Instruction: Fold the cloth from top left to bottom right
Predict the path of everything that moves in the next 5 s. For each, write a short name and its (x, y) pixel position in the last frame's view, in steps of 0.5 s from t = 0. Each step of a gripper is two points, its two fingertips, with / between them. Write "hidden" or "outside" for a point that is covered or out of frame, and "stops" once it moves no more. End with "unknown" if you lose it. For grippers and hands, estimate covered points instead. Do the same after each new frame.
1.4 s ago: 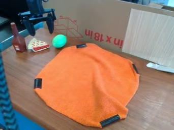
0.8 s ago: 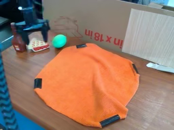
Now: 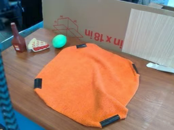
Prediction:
black robot gripper: (2, 28)/(21, 23) (7, 28)/(24, 23) (26, 28)/(41, 26) (49, 21)/(60, 23) (61, 26)/(69, 30) (70, 36)/(76, 41) (77, 46)/(82, 51) (80, 46)/(83, 49) (77, 41)/(79, 43) (81, 51)/(83, 54) (85, 62)/(87, 65)

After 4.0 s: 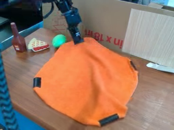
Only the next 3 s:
orange cloth with black tabs: (87, 80) (87, 83) (88, 85) (89, 87) (89, 89) (89, 91) (90, 93)
black robot gripper: (77, 41)/(79, 43) (81, 51)/(83, 54) (85, 62)/(87, 65) (89, 72)/(91, 75) (92, 83)/(93, 86) (94, 93)/(96, 96) (97, 103)/(98, 106)

